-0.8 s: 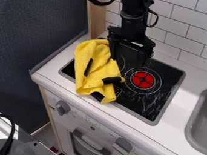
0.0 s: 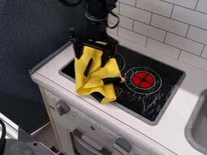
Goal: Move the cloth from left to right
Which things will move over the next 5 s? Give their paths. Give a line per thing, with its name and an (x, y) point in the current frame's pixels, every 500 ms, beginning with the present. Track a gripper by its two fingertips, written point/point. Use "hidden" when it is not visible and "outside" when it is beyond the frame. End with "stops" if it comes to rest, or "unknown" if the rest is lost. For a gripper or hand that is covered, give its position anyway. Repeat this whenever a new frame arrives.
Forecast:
yellow cloth with black trim: (96, 71) (96, 72) (98, 72) (111, 77) (126, 84) (133, 87) (140, 90) (143, 91) stops
black robot gripper: (78, 59)/(102, 67) (79, 66)/(102, 73) (81, 71)/(103, 77) (94, 76)/(117, 83) (109, 80)/(132, 87) (115, 77)/(139, 85) (121, 74)/(146, 83) (110, 69)/(136, 77) (87, 63)/(115, 68) (69, 65)/(96, 69) (52, 75)/(81, 80)

